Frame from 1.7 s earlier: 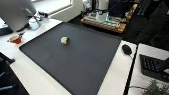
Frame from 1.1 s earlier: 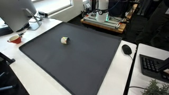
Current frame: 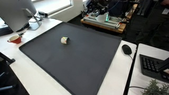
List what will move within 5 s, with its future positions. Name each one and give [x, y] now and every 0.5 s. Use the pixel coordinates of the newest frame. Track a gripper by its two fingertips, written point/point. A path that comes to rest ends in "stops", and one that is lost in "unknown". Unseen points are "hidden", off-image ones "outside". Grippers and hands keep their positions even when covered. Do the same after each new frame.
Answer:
gripper: [86, 12]/[95, 16] [77, 20]/[85, 21] [77, 20]/[85, 21] [84, 31]/[89, 28] [82, 33]/[86, 30] [74, 32]/[78, 28] [73, 34]/[77, 28] [70, 37]/[73, 32] [69, 38]/[71, 33] [68, 39]/[71, 33] [68, 39]/[69, 32]

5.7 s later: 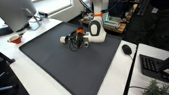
small tin can with colourful label: [64, 40] [64, 41] [65, 39] [65, 37] [65, 36] [65, 36] [65, 36] [65, 37] [65, 37] [65, 38] [65, 40]
gripper: [67, 38]/[67, 37] [66, 38]/[66, 38] [68, 37]/[68, 36] [68, 35]/[68, 34] [68, 33]/[68, 33] [68, 34]/[68, 33] [68, 34]/[68, 34] [68, 34]/[68, 34] [68, 34]/[68, 34] [68, 36]/[68, 36] [67, 38]/[68, 37]

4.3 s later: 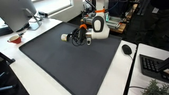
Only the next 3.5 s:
small tin can with colourful label: [65, 38] [65, 40] [64, 41] [64, 42] stops
gripper: [68, 35]/[68, 35] [68, 37]/[68, 37] [67, 39]/[67, 37] [67, 41]/[68, 35] [69, 43]/[70, 34] [77, 39]/[76, 31] [82, 31]/[82, 25] [87, 19]/[86, 17]

